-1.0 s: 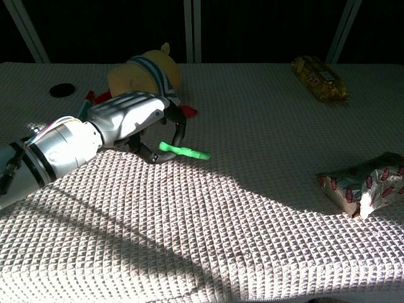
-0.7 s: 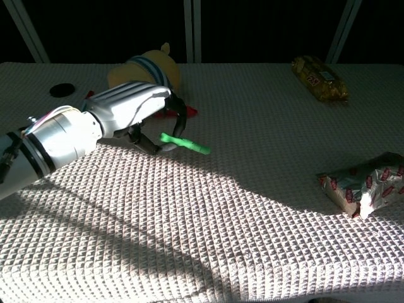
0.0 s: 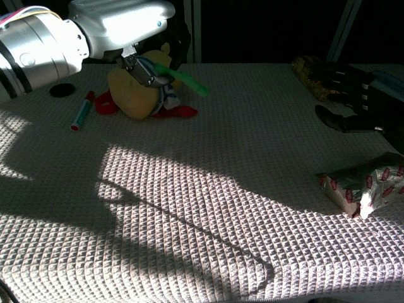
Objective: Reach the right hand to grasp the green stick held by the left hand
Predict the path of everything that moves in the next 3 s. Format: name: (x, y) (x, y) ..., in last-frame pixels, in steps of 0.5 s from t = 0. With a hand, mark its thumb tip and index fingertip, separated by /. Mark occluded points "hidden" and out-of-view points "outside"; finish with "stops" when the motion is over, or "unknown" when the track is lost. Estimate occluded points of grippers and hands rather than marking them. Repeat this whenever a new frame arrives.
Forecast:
green stick: (181, 78) (172, 80) (179, 82) (179, 84) (182, 86) (184, 88) (185, 90)
left hand: (172, 80)/(172, 69) (162, 80)/(163, 71) (169, 82)/(170, 72) (170, 83)/(171, 73) (173, 85)/(174, 75) (174, 87)/(175, 77) (174, 90)/(174, 80)
right hand: (317, 108)/(309, 76) (237, 110)/(229, 88) (212, 106)/(199, 89) (209, 106)/(196, 94) (205, 109)/(195, 99) (202, 110)/(197, 101) (204, 109)/(200, 100)

